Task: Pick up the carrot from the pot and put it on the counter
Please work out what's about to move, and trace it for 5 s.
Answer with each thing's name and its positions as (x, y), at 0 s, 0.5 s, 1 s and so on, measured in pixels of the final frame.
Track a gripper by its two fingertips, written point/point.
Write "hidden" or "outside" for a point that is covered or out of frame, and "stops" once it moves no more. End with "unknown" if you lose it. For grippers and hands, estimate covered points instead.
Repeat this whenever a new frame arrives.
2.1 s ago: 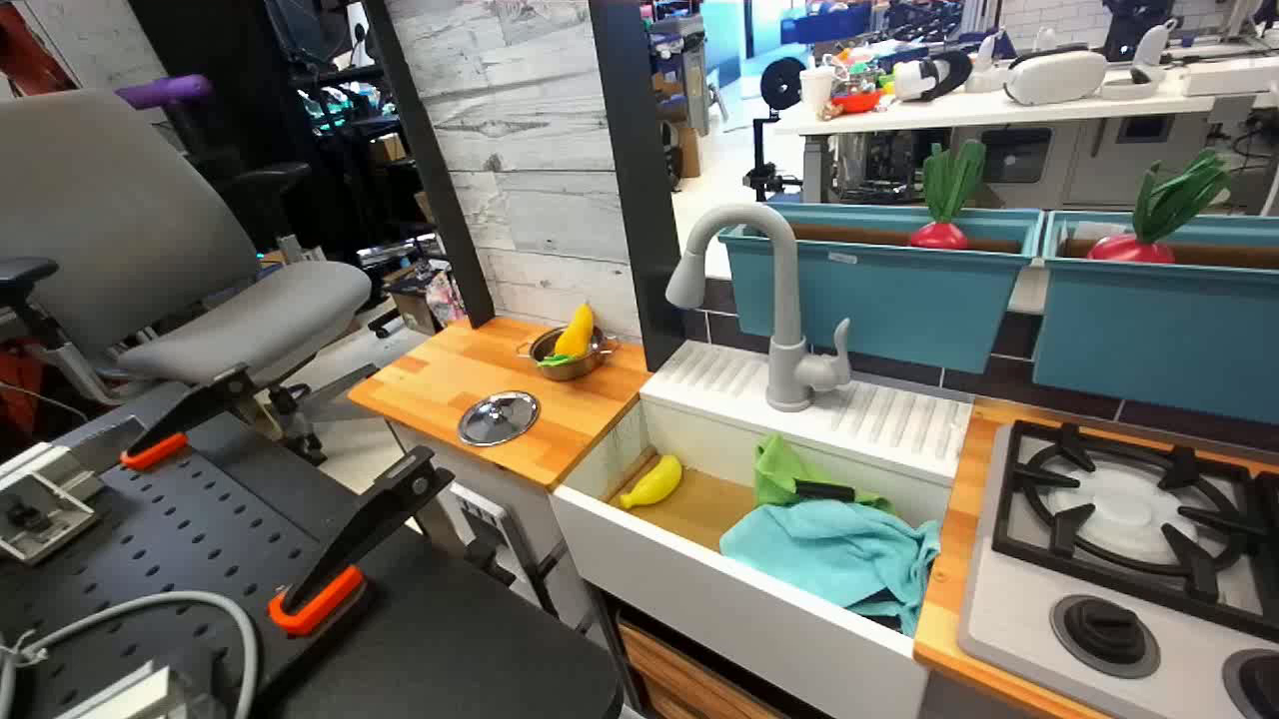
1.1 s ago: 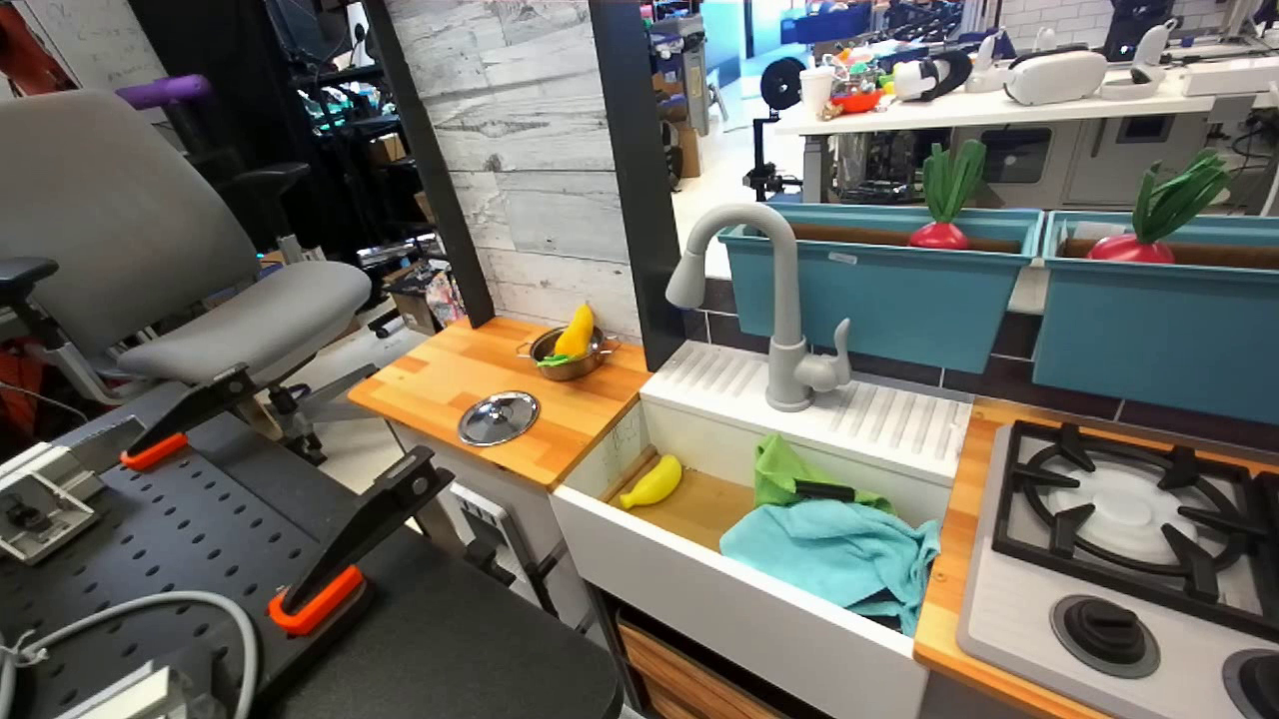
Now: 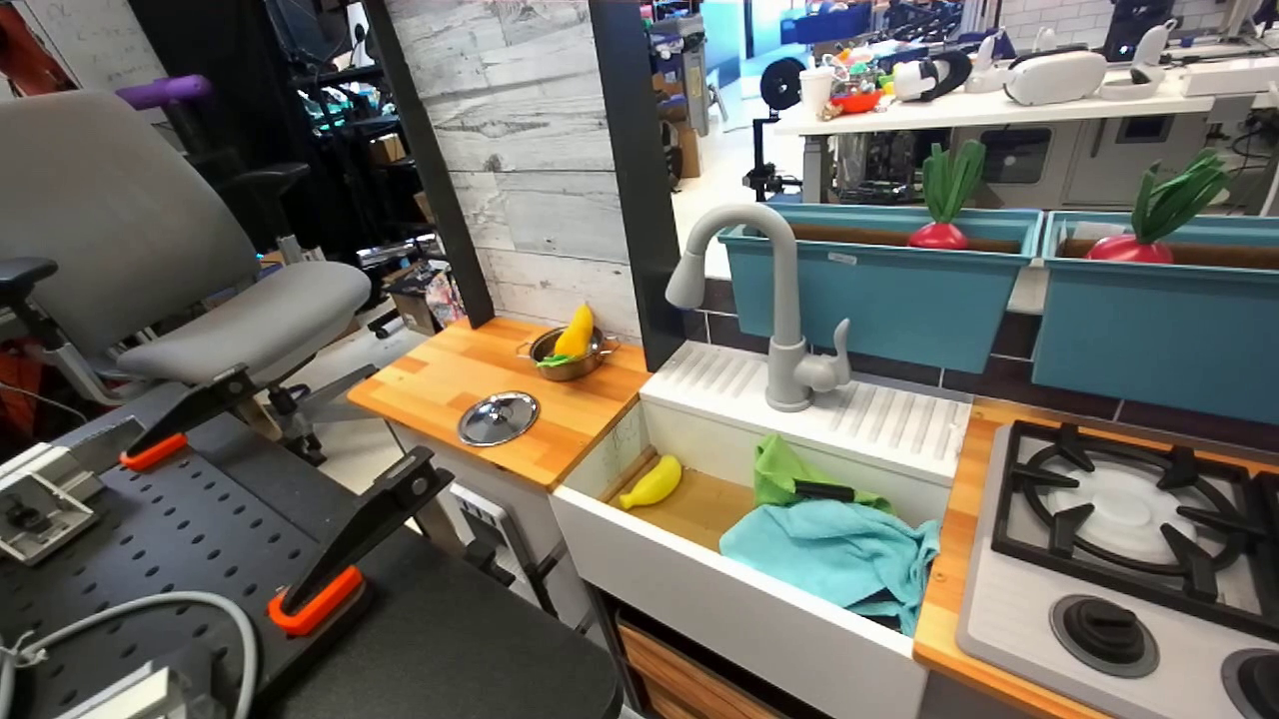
gripper: outside (299, 198)/(274, 166) (331, 220)/(305, 186) (331, 220)/(305, 186) (331, 220)/(305, 186) (331, 219)/(305, 186) (331, 219)/(305, 186) (336, 222)/(312, 188) (493, 261)/(463, 229) (562, 341)/(529, 312) (574, 354)/(541, 327)

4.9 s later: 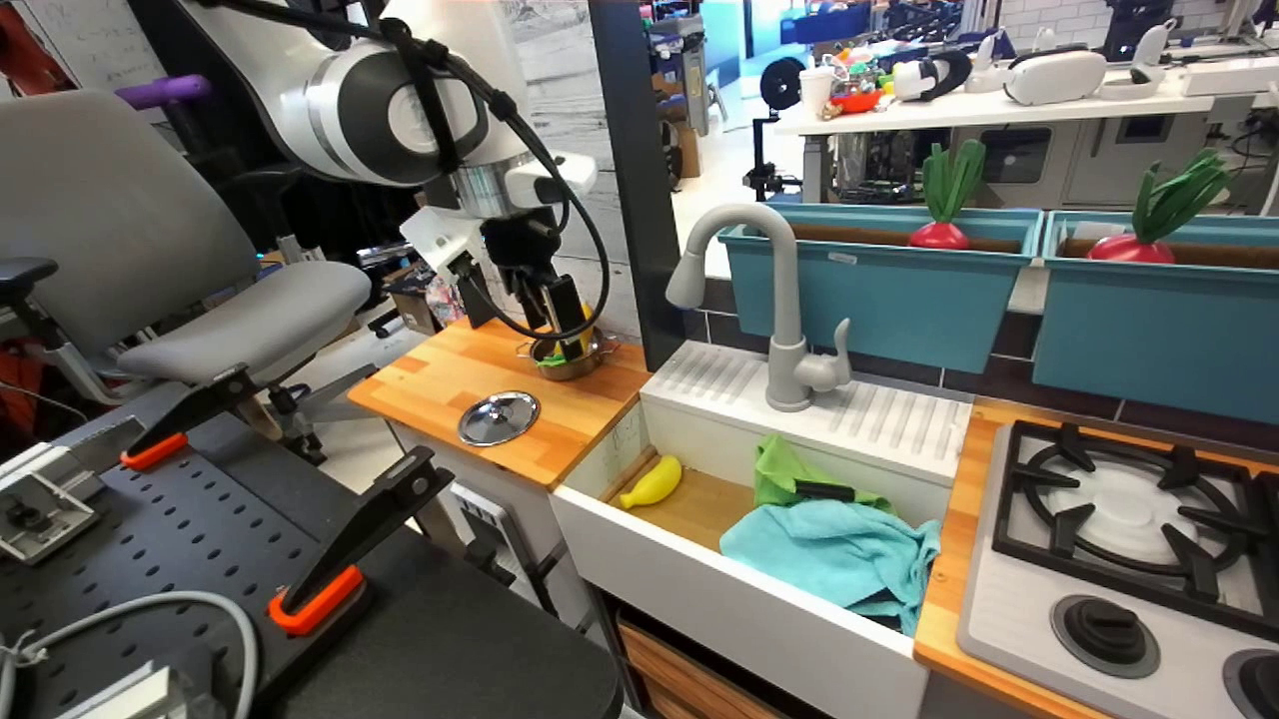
orange plush carrot with green leaves: (572, 337) (572, 337) (574, 336) (570, 334) (550, 327) (491, 318) (440, 313) (446, 328) (456, 357) stops
gripper: (572, 355)/(539, 327) (581, 354)/(551, 329) (580, 354)/(569, 346) (574, 349)/(573, 349) (543, 312)/(543, 312) (480, 272)/(479, 271) (430, 272)/(430, 272) (441, 293)/(440, 293) (448, 352)/(448, 352) (458, 377)/(440, 367) (447, 359)/(409, 343)

